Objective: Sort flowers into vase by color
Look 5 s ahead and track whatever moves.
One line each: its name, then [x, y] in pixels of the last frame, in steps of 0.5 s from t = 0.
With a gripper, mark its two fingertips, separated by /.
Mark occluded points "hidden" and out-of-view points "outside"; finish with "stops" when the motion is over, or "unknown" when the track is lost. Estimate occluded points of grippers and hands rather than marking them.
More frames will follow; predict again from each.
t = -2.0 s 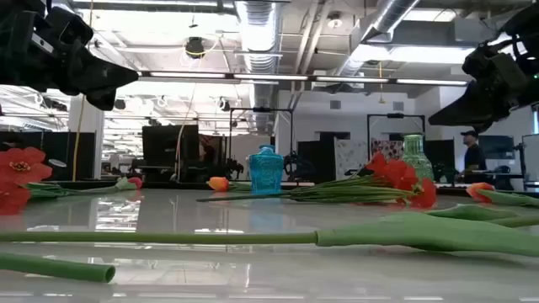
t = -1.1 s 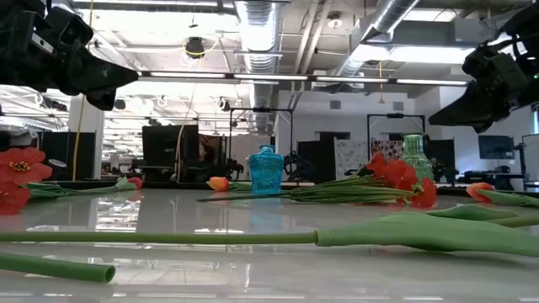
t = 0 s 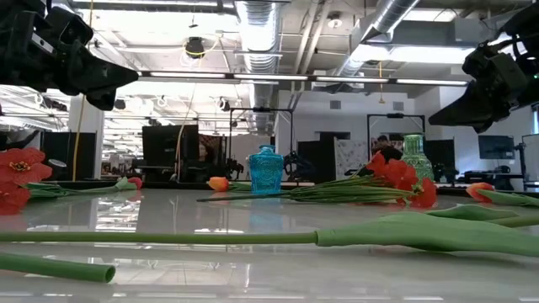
robot's left gripper: [136, 77]/[136, 77] [136, 77]/[136, 77] [146, 75]/[146, 75] [153, 38]/[153, 38] [202, 33]/[202, 33] [226, 44]/[226, 43] [228, 51]/[229, 40] [225, 56]/[227, 44] [223, 60]/[225, 49] stops
robot's right gripper: [429, 124]/[428, 125] [429, 124]/[428, 125] [418, 102]/[418, 104] [413, 47]/[413, 50] [405, 16]/[403, 19] [451, 18]/[449, 22] [488, 86]/[490, 89] [525, 139]/outside [535, 192]/outside [526, 197]/outside [532, 216]/outside

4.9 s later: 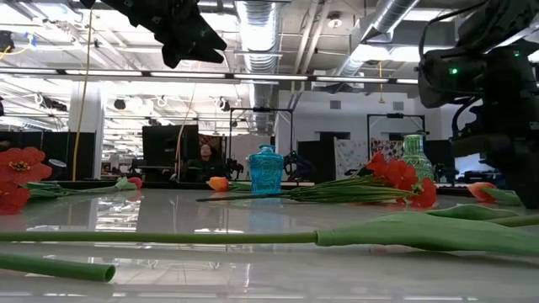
orange tulip: [509, 196] [485, 197] [486, 197] [486, 197] [483, 197] [428, 143] [412, 48] [406, 54] [407, 69] [409, 82] [403, 98]
robot's right gripper: [535, 213]/outside [460, 188]/[473, 189] [515, 188]/[528, 186] [526, 202]/outside [532, 212]/[537, 212] [419, 146]/[420, 146] [386, 55]/[386, 55] [406, 55]/[407, 55] [402, 66]/[403, 66] [403, 79]/[404, 79] [395, 96]/[398, 96]

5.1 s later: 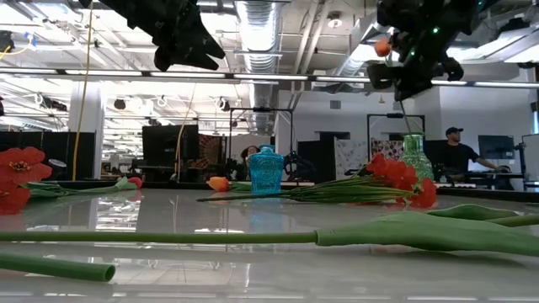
robot's left gripper: [218, 67]/[224, 58] [218, 67]/[223, 58] [215, 80]/[221, 70] [203, 85]/[203, 72] [149, 11]/outside outside outside outside outside outside outside
robot's right gripper: [394, 100]/[397, 100] [399, 107]/[411, 106] [409, 94]/[424, 100] [414, 45]/[414, 70] [373, 20]/[368, 61] outside/[398, 31] outside/[406, 26] outside/[405, 26] outside/[406, 27] outside/[406, 27] outside/[422, 20]

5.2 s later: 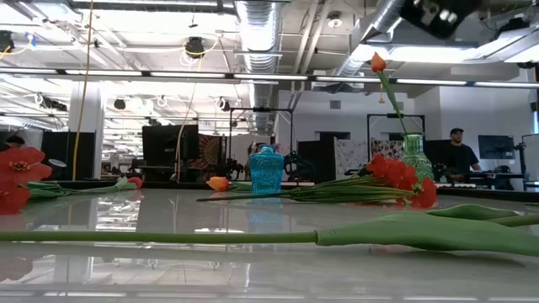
orange tulip: hidden [126, 8] [192, 17] [222, 18] [210, 12] [197, 6] [265, 8] [354, 10] hidden hidden hidden
robot's left gripper: outside outside [245, 6]/[245, 6] outside outside outside outside outside outside outside outside
robot's right gripper: outside outside outside/[311, 17] outside/[310, 19] outside/[308, 11] outside [301, 8]/[301, 10] outside outside [384, 20]/[385, 21] outside

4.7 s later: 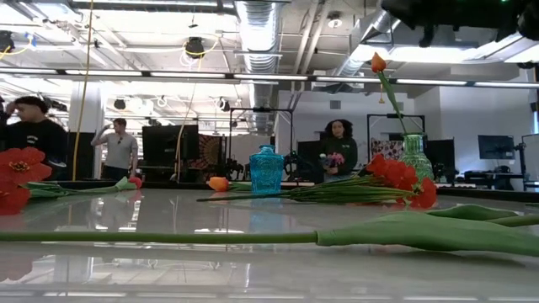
robot's right gripper: [381, 7]/[381, 8] outside outside outside outside outside outside outside outside outside outside

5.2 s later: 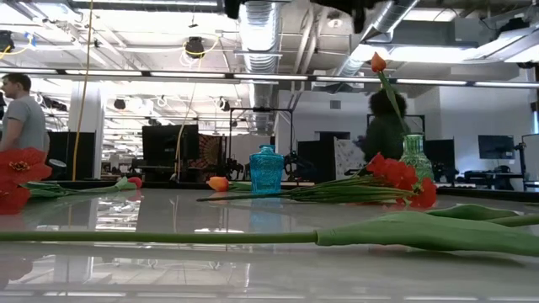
orange tulip: hidden hidden [405, 57] [417, 76] [413, 83] [404, 92] [403, 98] [403, 105] stops
robot's left gripper: outside [268, 7]/outside [266, 13]/outside [266, 13]/outside [266, 13]/outside [266, 14]/outside [266, 16]/[272, 1] [256, 36]/[261, 22] [230, 74]/[236, 64] [246, 115]/[250, 110] [252, 149]/[256, 150]
robot's right gripper: outside [373, 36]/[373, 37] [405, 69]/[405, 69] [413, 87]/[413, 87] [412, 93]/[412, 93] [401, 103]/[403, 104] [396, 101]/[405, 102] [405, 98]/[413, 98] [406, 72]/[409, 79] [401, 76]/[403, 86] [394, 89]/[394, 98]

